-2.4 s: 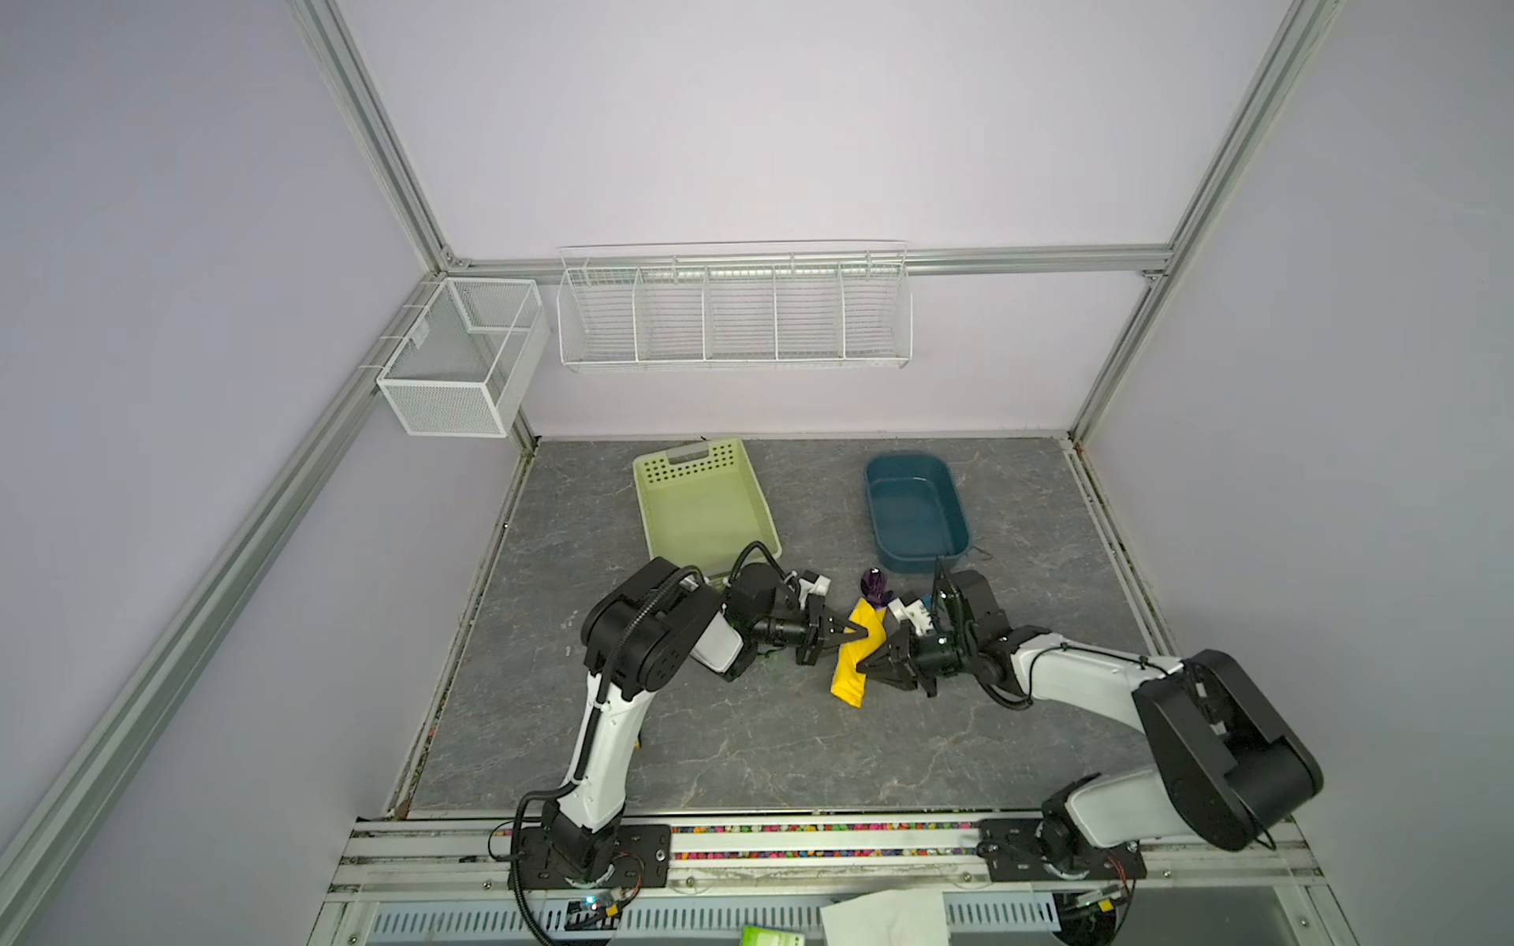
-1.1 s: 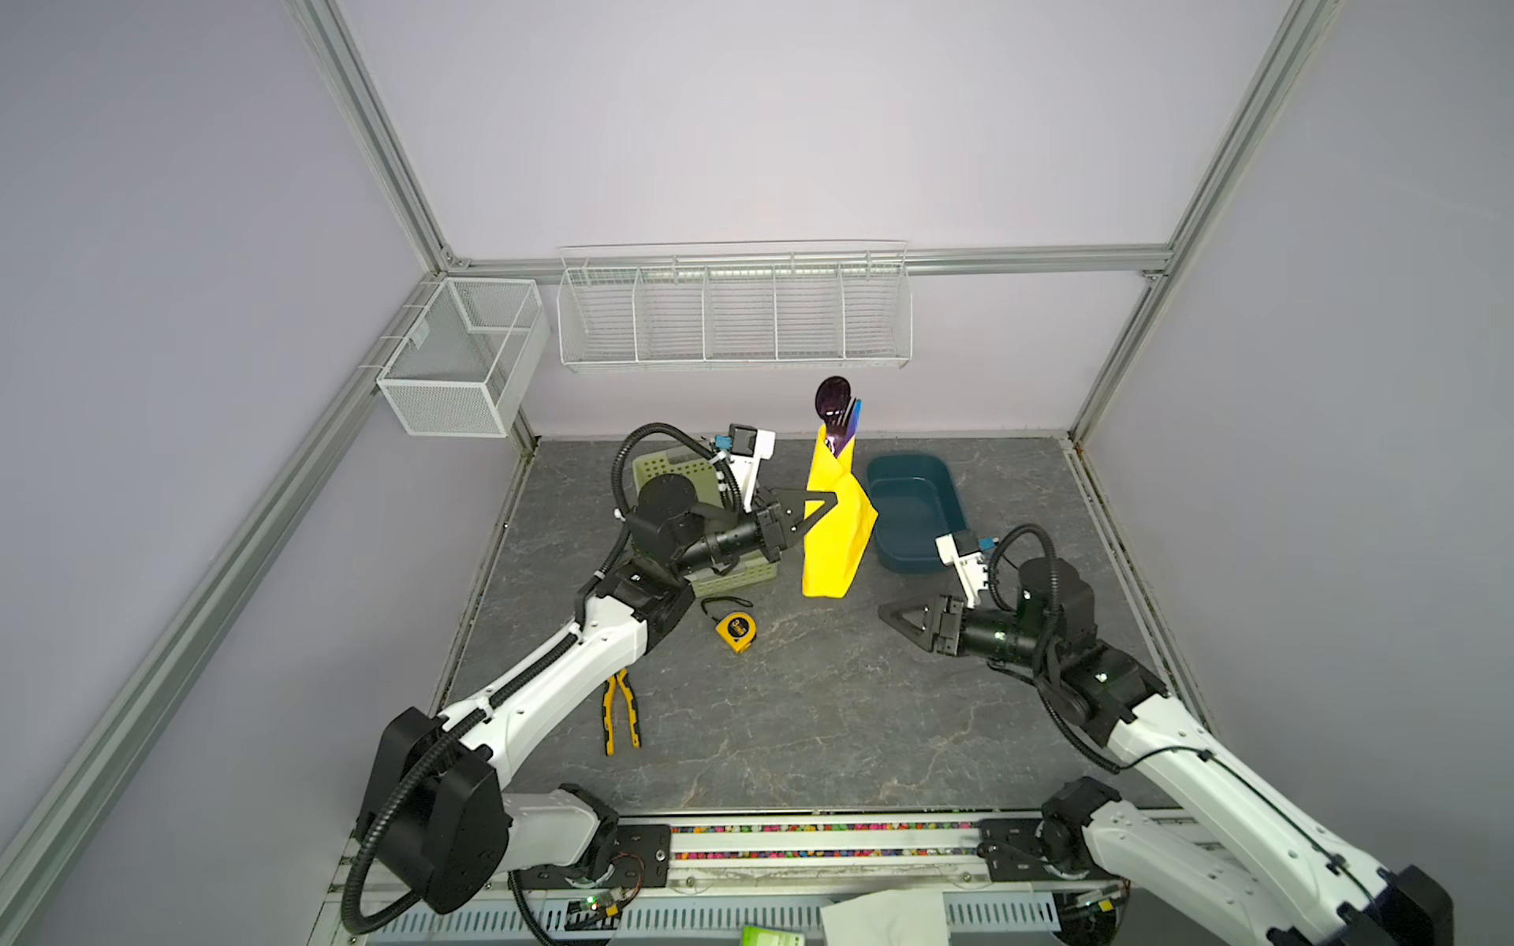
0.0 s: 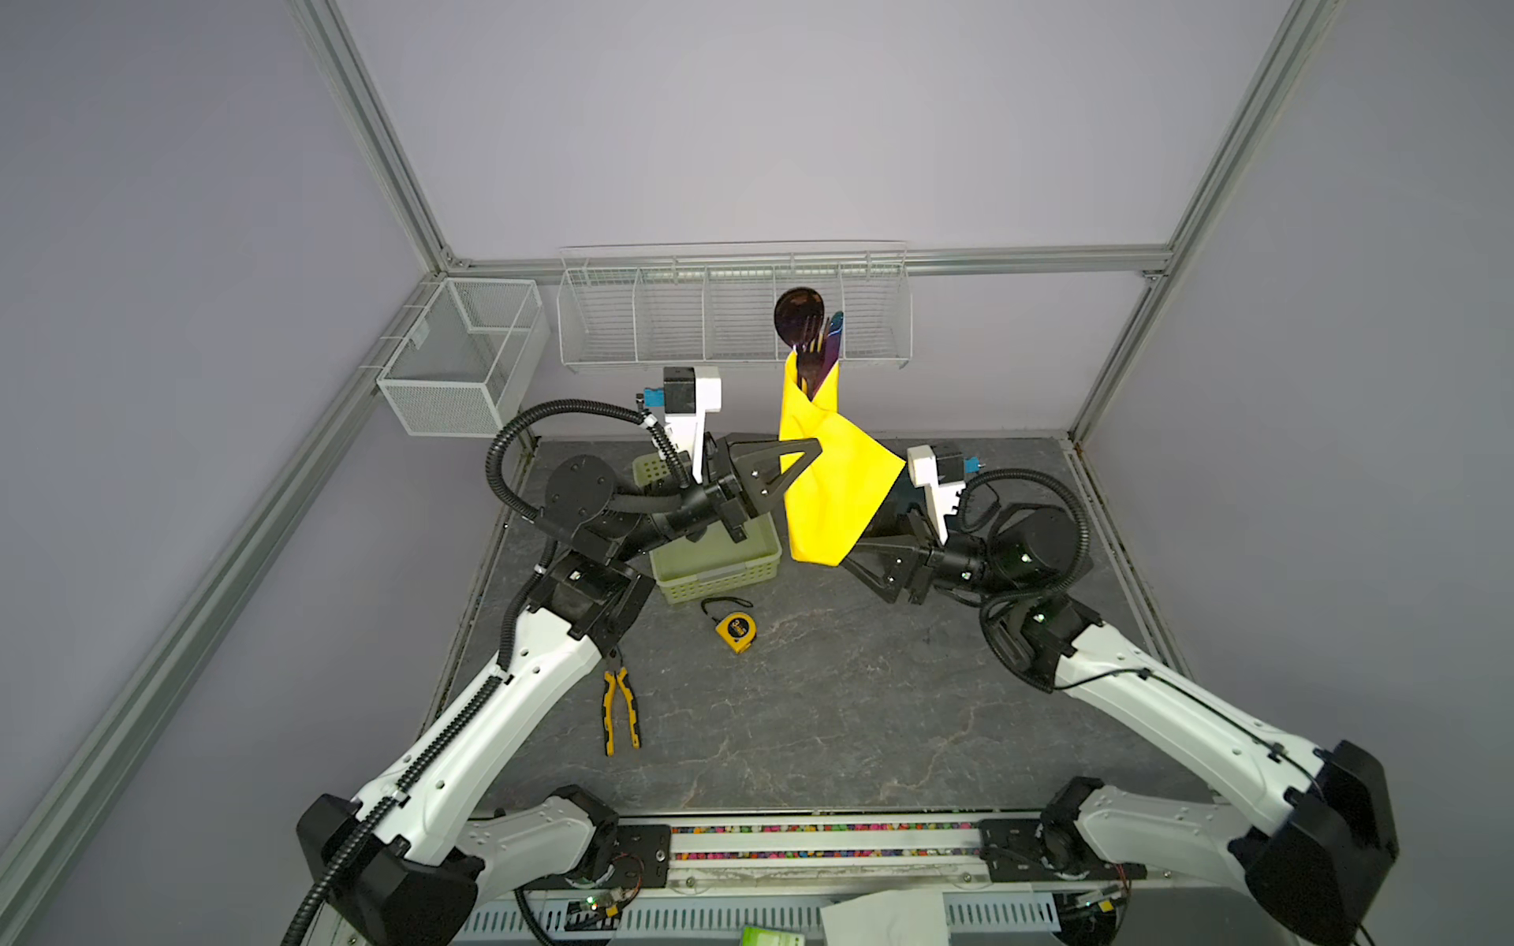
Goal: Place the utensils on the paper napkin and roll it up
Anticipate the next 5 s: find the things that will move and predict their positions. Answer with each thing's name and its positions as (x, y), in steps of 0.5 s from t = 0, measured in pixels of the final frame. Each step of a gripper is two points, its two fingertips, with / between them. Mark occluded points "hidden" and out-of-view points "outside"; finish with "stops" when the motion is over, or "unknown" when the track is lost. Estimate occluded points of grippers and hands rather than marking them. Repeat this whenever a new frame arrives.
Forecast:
dark purple spoon: (807, 400) (805, 396) (808, 395) (809, 395) (809, 395) (806, 434) (805, 440) (807, 452) stops
right gripper: (840, 558)/(854, 544) (823, 566)/(841, 552) (807, 571)/(830, 552) (795, 556)/(818, 539) (795, 542)/(814, 532) (795, 547)/(814, 535) (796, 552)/(815, 540) (810, 552)/(825, 542) (845, 534)/(854, 527) (857, 510)/(866, 502) (870, 485)/(878, 476)

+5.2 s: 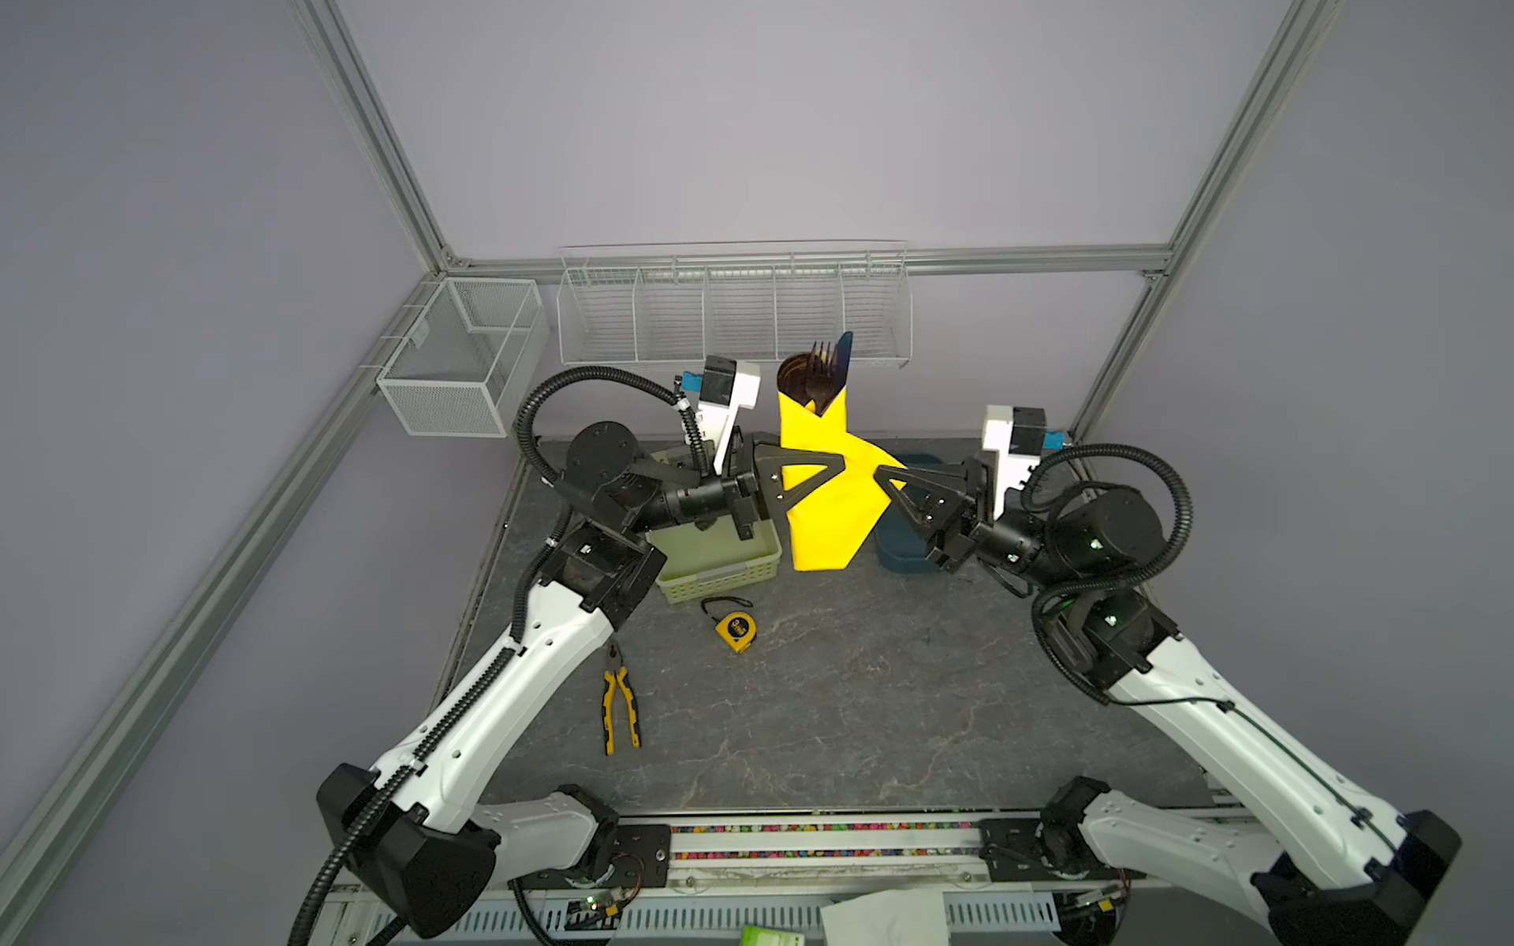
yellow paper napkin: (830, 482) (824, 463) (819, 457) (809, 454) stops
dark purple spoon: (811, 454) (805, 436) (802, 431) stops
dark purple fork: (821, 447) (813, 427) stops
dark blue knife: (830, 445) (822, 423) stops
left gripper: (847, 461)/(830, 454) (837, 438)/(824, 434) stops
right gripper: (875, 475)/(882, 466) (877, 477)/(890, 458) (863, 480)/(873, 447) (830, 480)/(842, 449) (818, 485)/(835, 459) (818, 490)/(835, 461) (837, 518)/(849, 501) (853, 511)/(859, 491) (840, 498)/(847, 474) (825, 502)/(838, 476) (817, 515)/(835, 484)

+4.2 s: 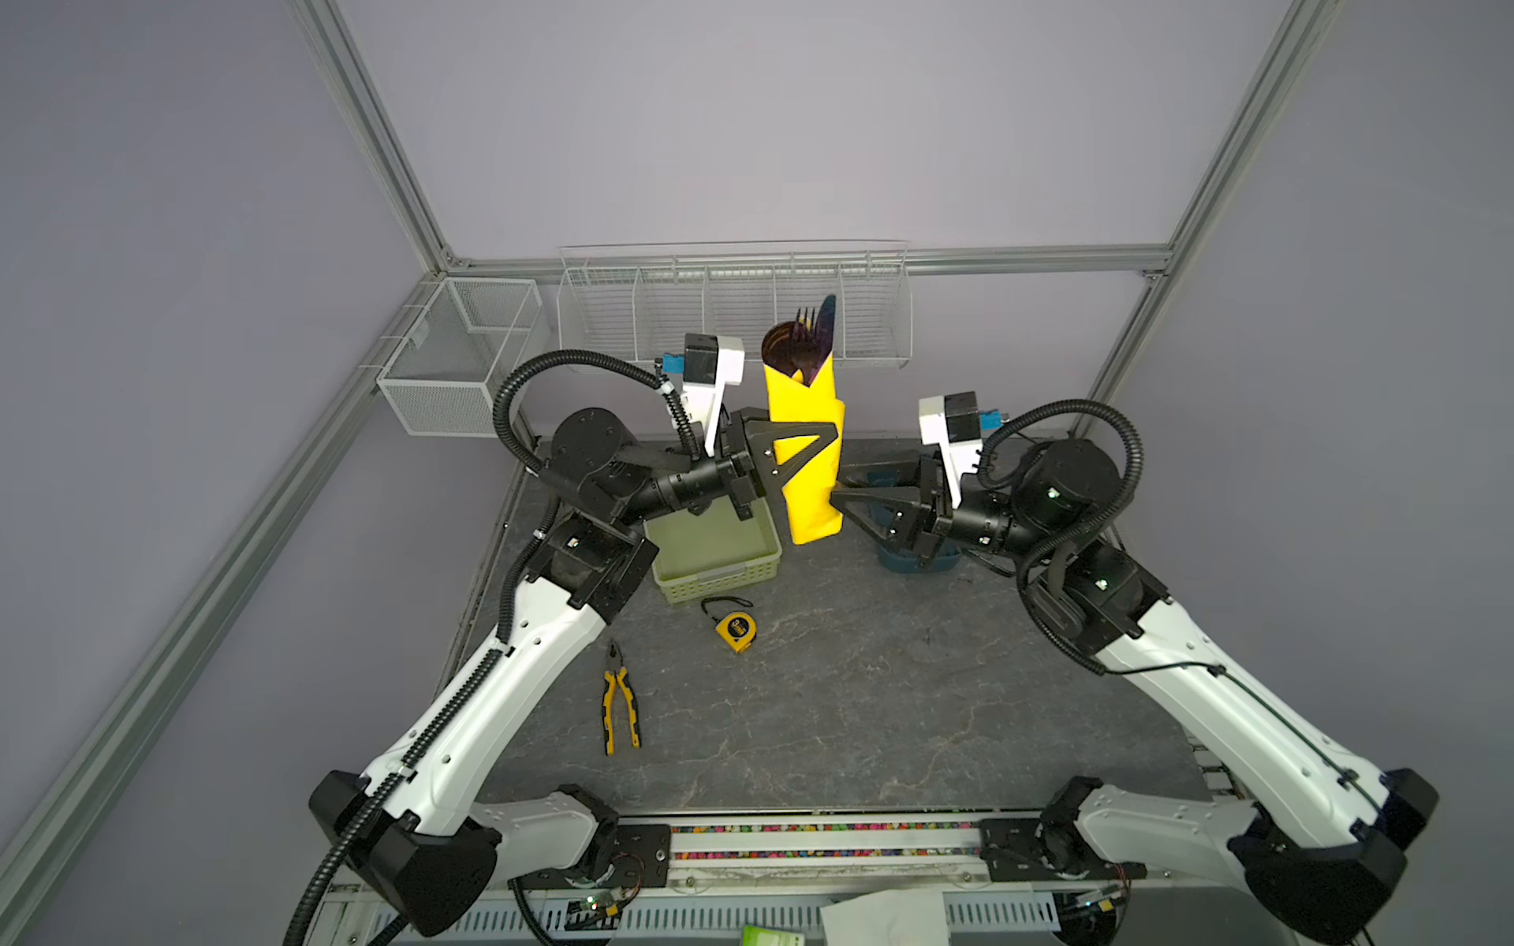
dark purple spoon: (800, 426) (800, 424) (800, 424) (807, 424) (823, 419) (809, 434) (812, 432) (817, 435) (820, 441) (823, 448) (828, 454)
dark purple fork: (809, 419) (810, 417) (812, 417) (818, 417) (837, 412) (823, 429) (826, 427) (830, 431) (832, 438) (830, 447) (830, 454)
dark blue knife: (821, 414) (822, 412) (824, 412) (830, 413) (850, 408) (834, 420) (837, 420) (842, 423) (844, 429) stops
left gripper: (837, 428)/(826, 426) (840, 428)/(827, 424) (842, 429)/(828, 424) (841, 435)/(818, 420) (840, 458)/(809, 415) (855, 483)/(806, 439) (859, 480)/(810, 435) (859, 475)/(817, 439) (859, 471)/(824, 448) (853, 473)/(822, 451) (844, 475)/(817, 451)
right gripper: (830, 494)/(840, 471) (822, 507)/(837, 479) (812, 516)/(832, 489) (807, 513)/(827, 497) (818, 508)/(837, 497) (806, 524)/(828, 506) (809, 520)/(831, 505) (817, 521)/(837, 499) (824, 524)/(843, 493) (828, 512)/(846, 491) (833, 499)/(849, 490)

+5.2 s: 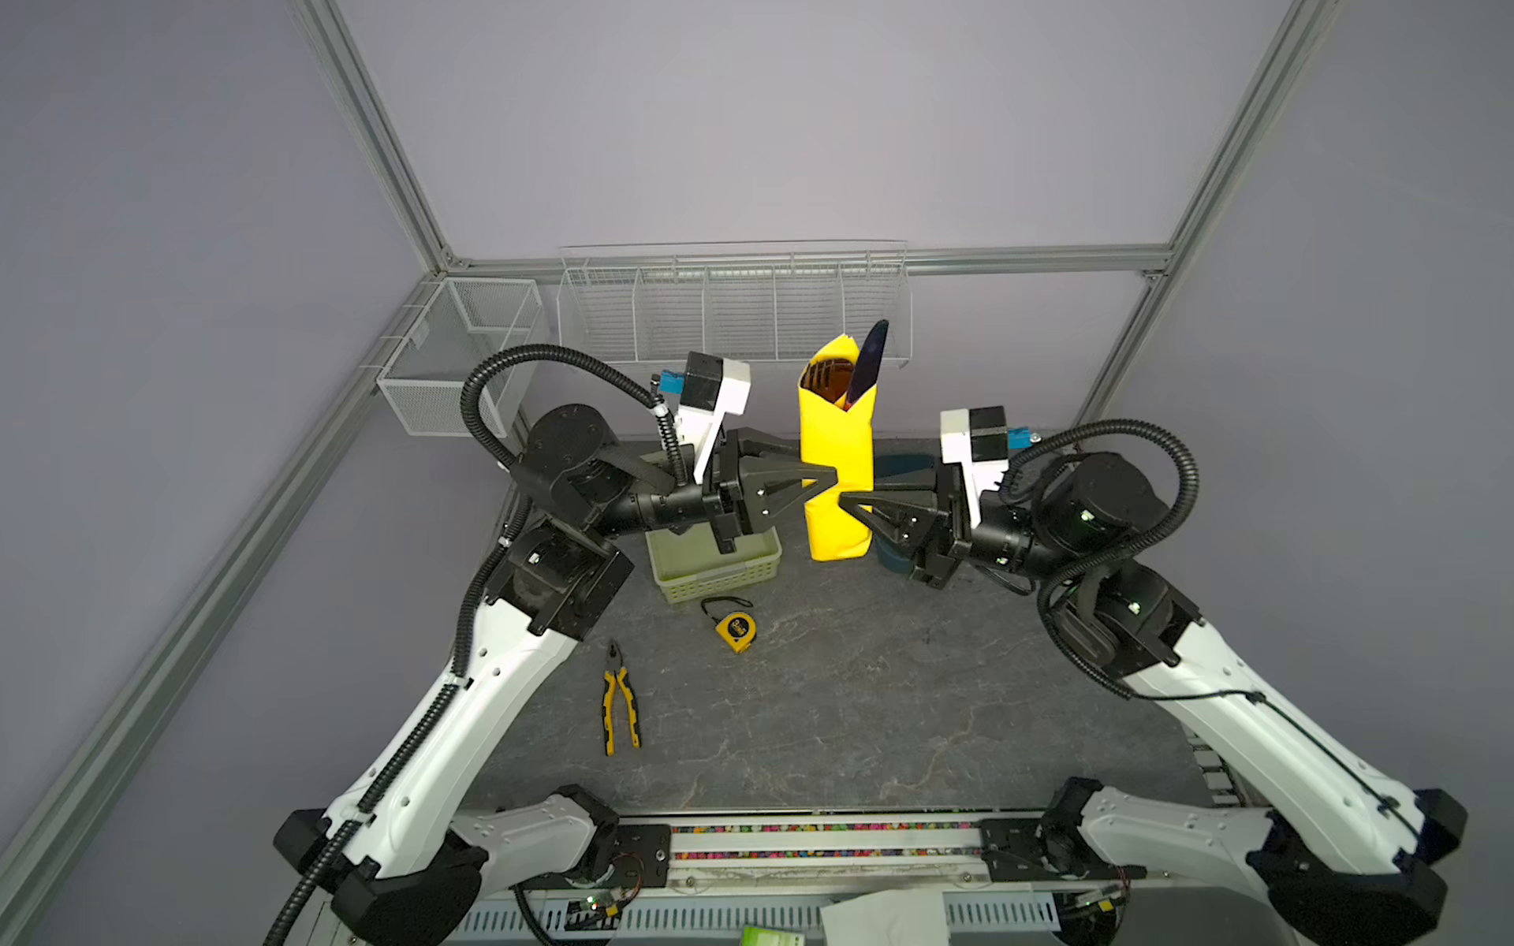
yellow paper napkin: (837, 461) (835, 464) (842, 461) (842, 461) (826, 440) (770, 404) (734, 443) (724, 477) (727, 495) (731, 509) (733, 516)
dark purple spoon: (833, 454) (833, 454) (840, 454) (840, 452) (823, 428) (766, 389) (729, 428) (719, 463) (722, 483) (728, 497) (731, 504)
dark purple fork: (835, 454) (835, 454) (842, 454) (842, 452) (826, 428) (770, 389) (733, 428) (721, 463) (725, 483) (730, 499) (733, 506)
dark blue knife: (856, 435) (856, 438) (863, 435) (863, 435) (842, 419) (781, 381) (740, 424) (728, 462) (730, 482) (735, 497) (738, 505)
left gripper: (837, 475)/(814, 449) (835, 473)/(814, 449) (835, 478)/(816, 452) (835, 471)/(818, 454) (821, 447)/(811, 440) (770, 408)/(760, 404) (733, 441)/(726, 437) (721, 471)/(717, 467) (725, 489)/(720, 484) (730, 502)/(724, 497) (733, 509)/(726, 504)

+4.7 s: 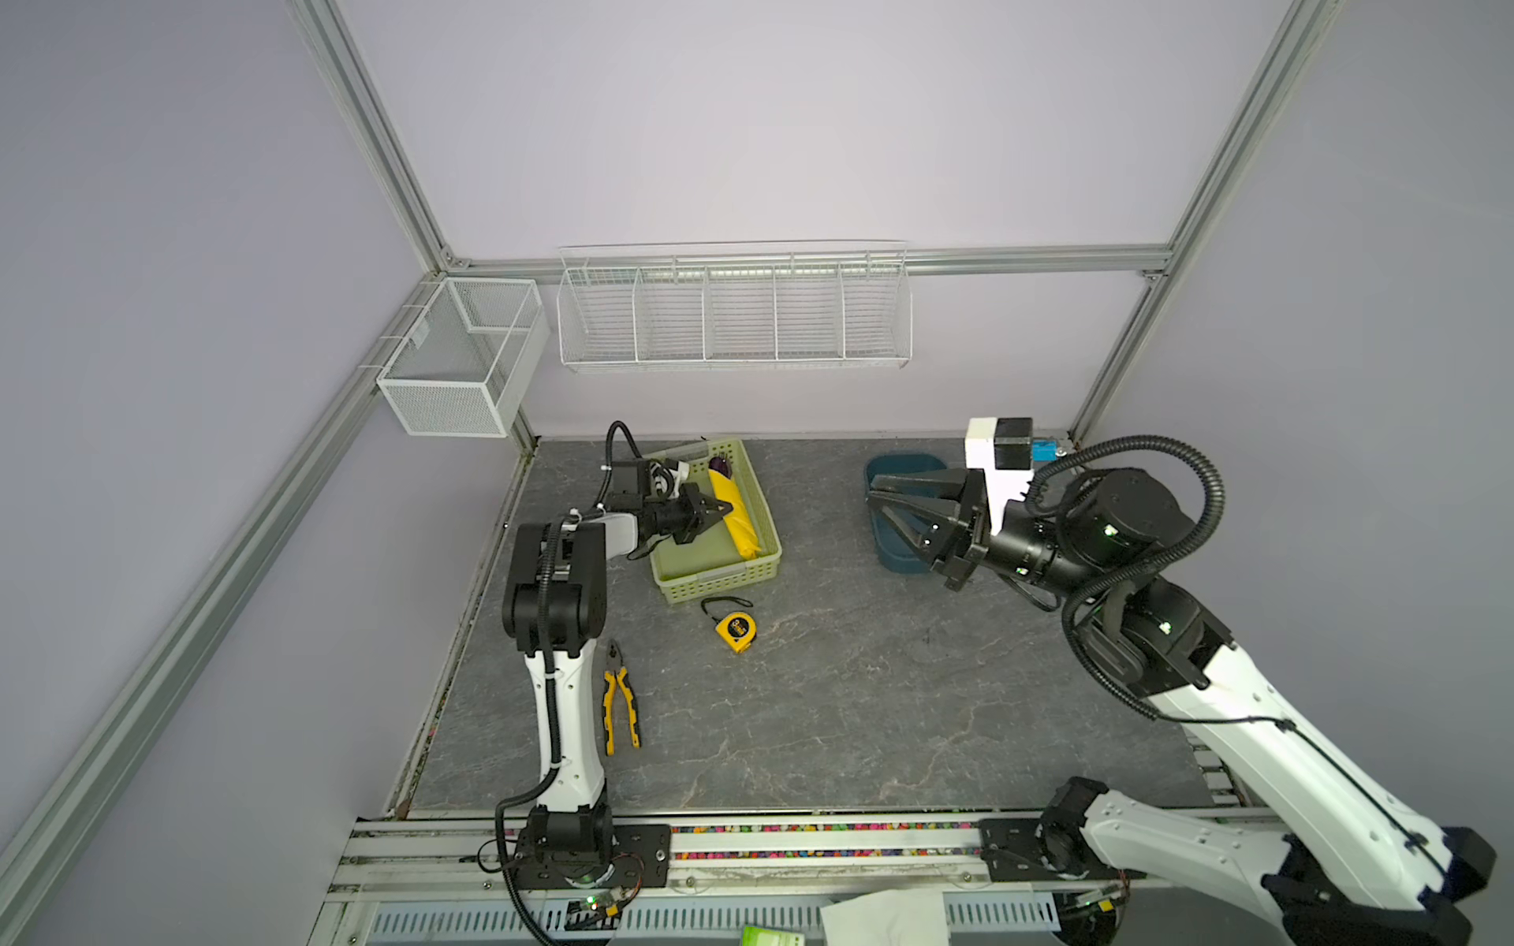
left gripper: (733, 506)/(726, 501) (732, 512)/(726, 506) (731, 518)/(726, 511) (732, 517)/(721, 504) (733, 513)/(716, 493) (730, 498)/(711, 473) (716, 498)/(697, 470) (667, 549)/(660, 517) (636, 582)/(628, 538) (628, 592)/(616, 556) (641, 600)/(628, 565)
right gripper: (866, 492)/(875, 478) (866, 492)/(875, 478) (866, 492)/(875, 478) (866, 492)/(875, 478) (866, 492)/(875, 478) (866, 488)/(877, 475) (885, 495)/(894, 480) (953, 532)/(953, 508) (983, 567)/(990, 536) (1003, 590)/(1012, 559) (1000, 607)/(1009, 577)

